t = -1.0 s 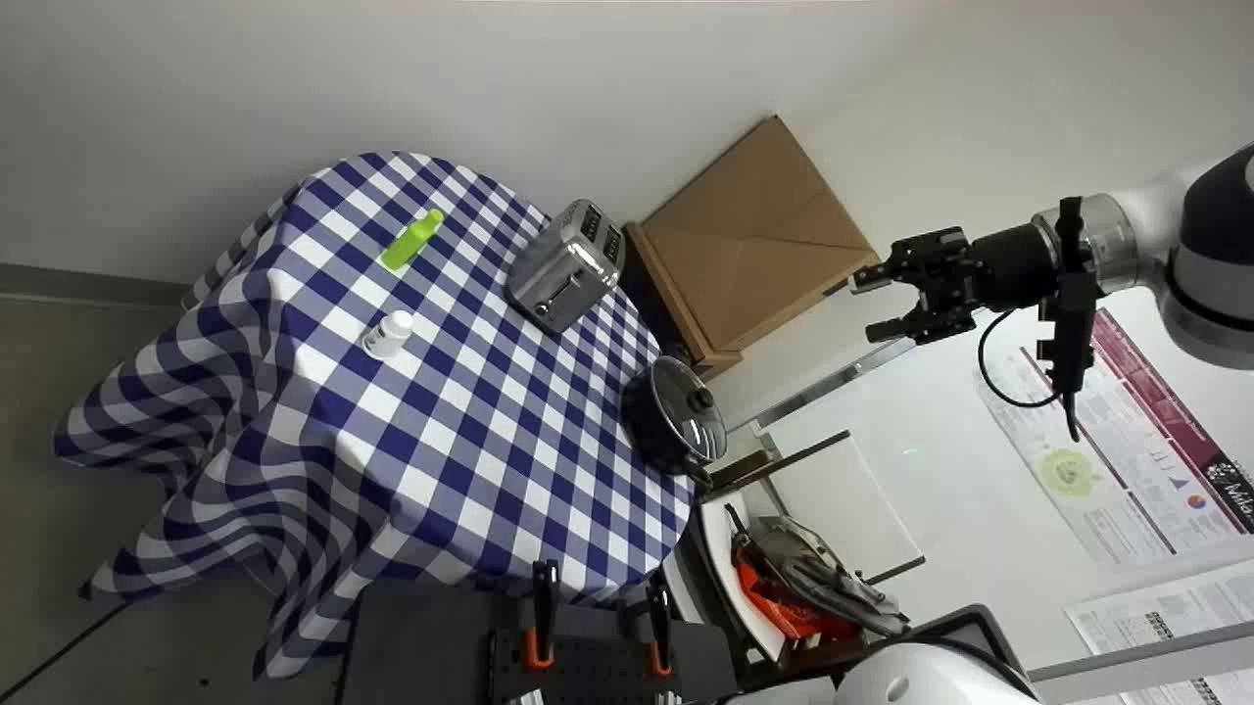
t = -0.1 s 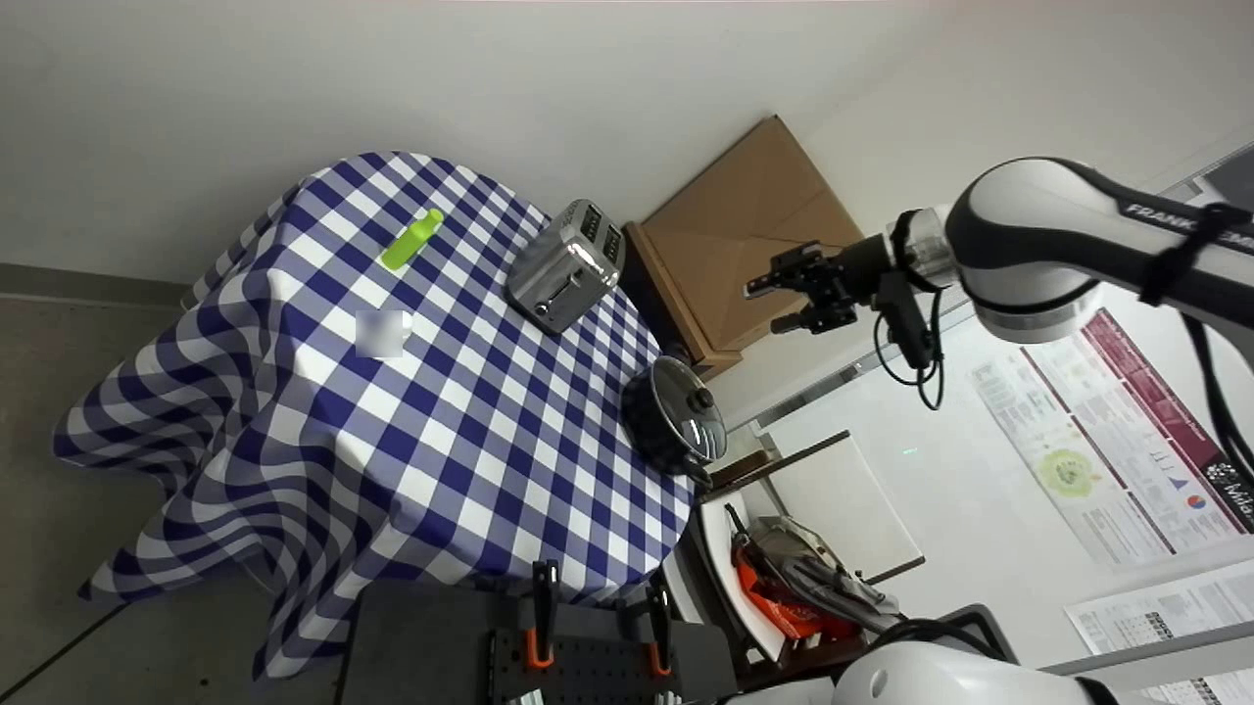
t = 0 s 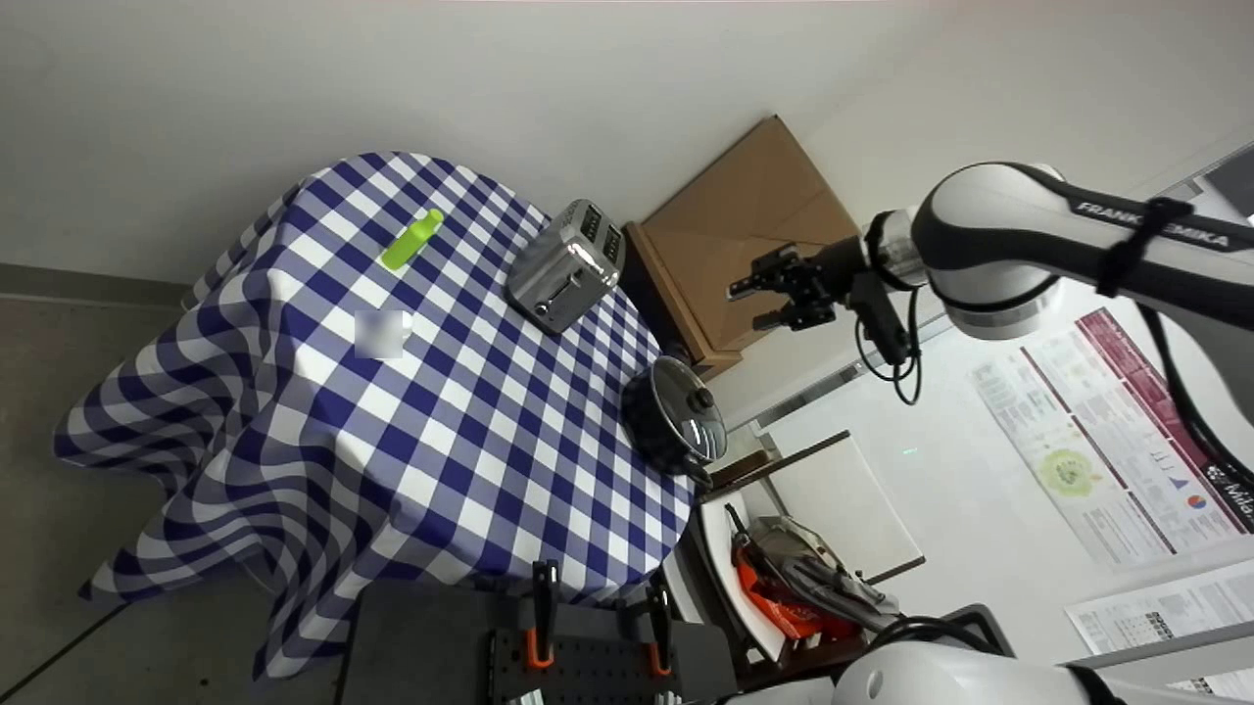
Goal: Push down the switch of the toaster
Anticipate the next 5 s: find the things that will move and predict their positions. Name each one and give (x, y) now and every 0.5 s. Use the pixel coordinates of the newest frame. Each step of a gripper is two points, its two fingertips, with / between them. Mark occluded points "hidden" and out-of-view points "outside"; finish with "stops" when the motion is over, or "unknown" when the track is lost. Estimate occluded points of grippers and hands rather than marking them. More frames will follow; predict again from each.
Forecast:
black toaster lever: (574, 280) (574, 280) (574, 280) (574, 280) (574, 280) (567, 286) (559, 291) stops
gripper: (757, 325)/(732, 295) (664, 291)/(655, 285) (624, 275)/(624, 275) (600, 258)/(600, 258) (595, 267)/(595, 267) (585, 277)/(584, 277) (566, 299)/(566, 299) (559, 302)/(559, 302) (560, 301)/(560, 300) (602, 305)/(602, 305) (693, 340)/(688, 335)

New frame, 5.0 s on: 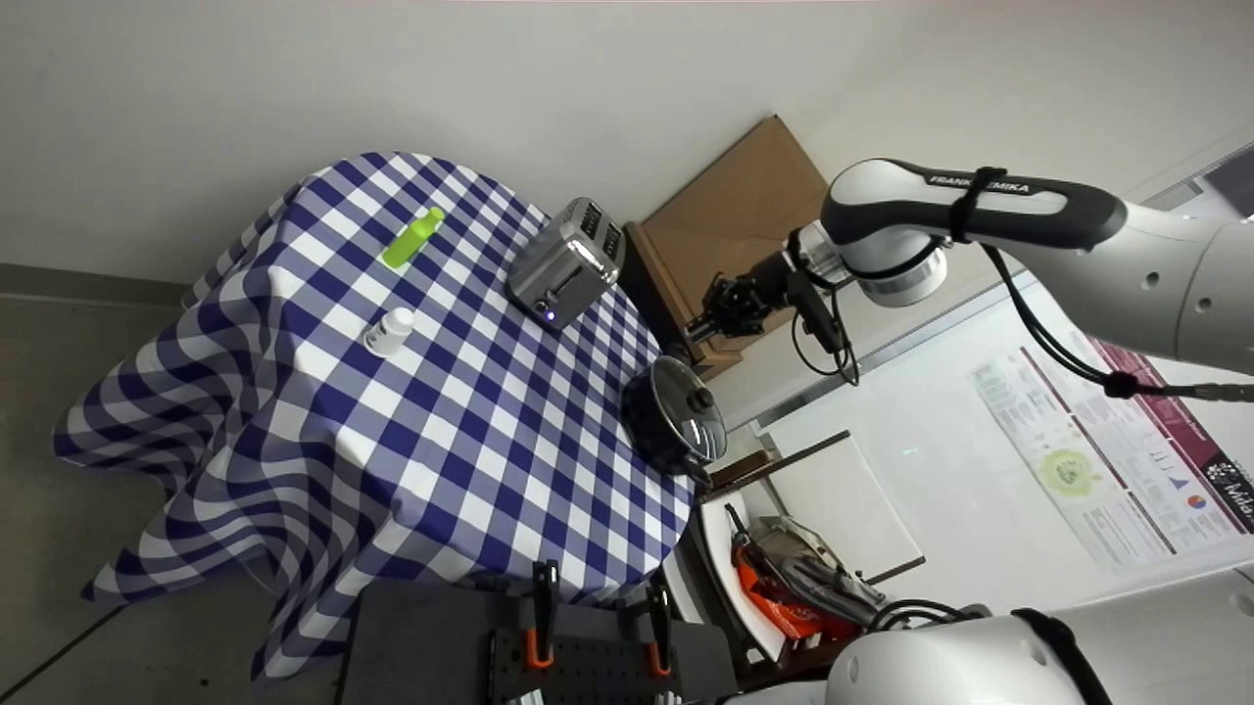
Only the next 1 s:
gripper: (693, 340)/(688, 335) (736, 345)/(713, 323) (740, 354)/(708, 323)

